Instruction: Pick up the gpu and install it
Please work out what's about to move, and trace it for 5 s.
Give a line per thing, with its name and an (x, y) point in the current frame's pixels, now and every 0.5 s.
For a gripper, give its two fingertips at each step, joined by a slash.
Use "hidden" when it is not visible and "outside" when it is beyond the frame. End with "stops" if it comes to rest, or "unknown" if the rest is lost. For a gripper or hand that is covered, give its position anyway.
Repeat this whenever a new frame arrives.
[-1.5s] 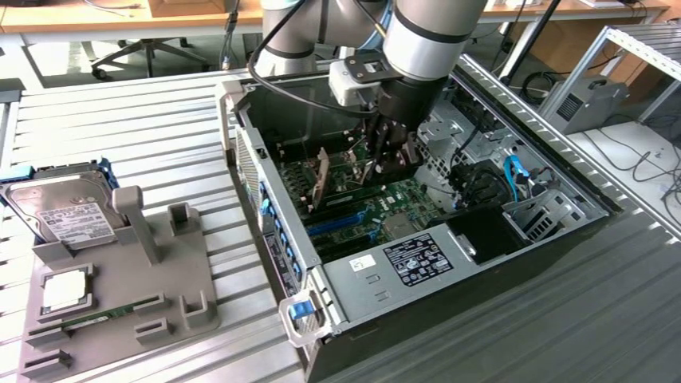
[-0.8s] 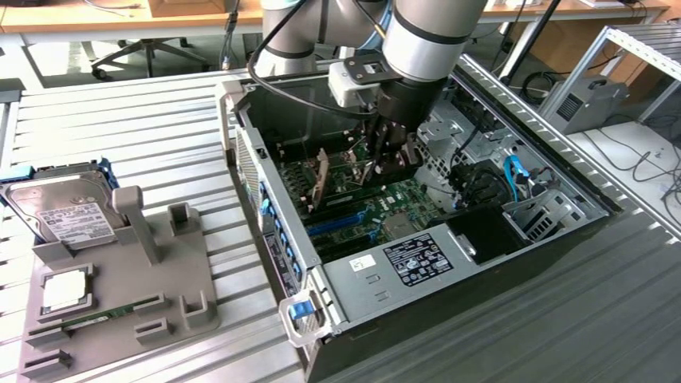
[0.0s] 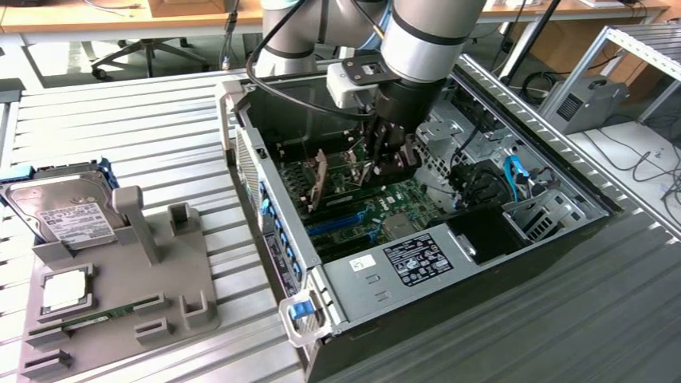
graphics card: (369, 171) (367, 172) (365, 173) (363, 176) (360, 178) (358, 179) (357, 180) (355, 182) (351, 185) (347, 187) (343, 189)
gripper: (368, 169)/(373, 179) (367, 170)/(372, 179) (365, 171)/(370, 180) (362, 173)/(367, 182) (360, 174)/(365, 183) (358, 176)/(363, 185) (357, 178)/(362, 188) (355, 181)/(359, 190) (349, 184)/(354, 193) (344, 187)/(349, 196) (342, 188)/(346, 198)

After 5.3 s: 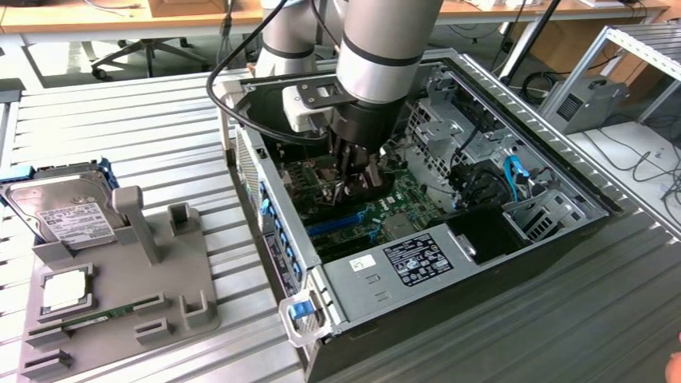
graphics card: (342, 189) (342, 191) (343, 193) (346, 196) (349, 197) (351, 198) (352, 198) (352, 199) (350, 198) (347, 198) (343, 198)
gripper: (341, 189)/(345, 199) (340, 191)/(345, 200) (342, 193)/(347, 203) (345, 196)/(350, 206) (350, 197)/(355, 207) (352, 197)/(356, 207) (352, 197)/(356, 206) (352, 198)/(357, 208) (350, 196)/(354, 205) (347, 197)/(352, 206) (343, 198)/(348, 207)

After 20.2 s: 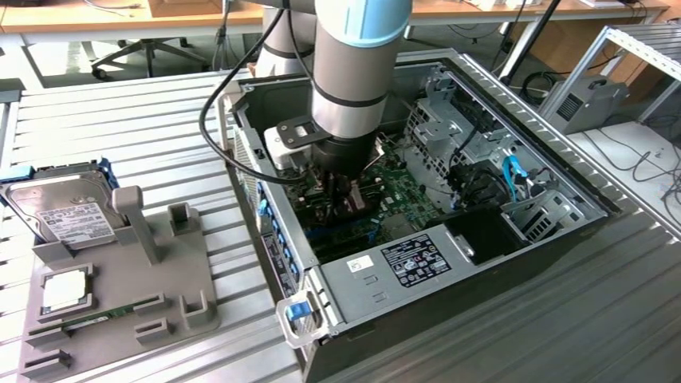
gripper: (330, 210)/(335, 219) (330, 210)/(335, 220) (328, 204)/(338, 223) (328, 198)/(341, 224) (331, 186)/(345, 212) (331, 182)/(346, 208) (332, 181)/(346, 207) (332, 180)/(347, 206) (335, 185)/(344, 200) (338, 189)/(341, 195) (342, 195)/(342, 195)

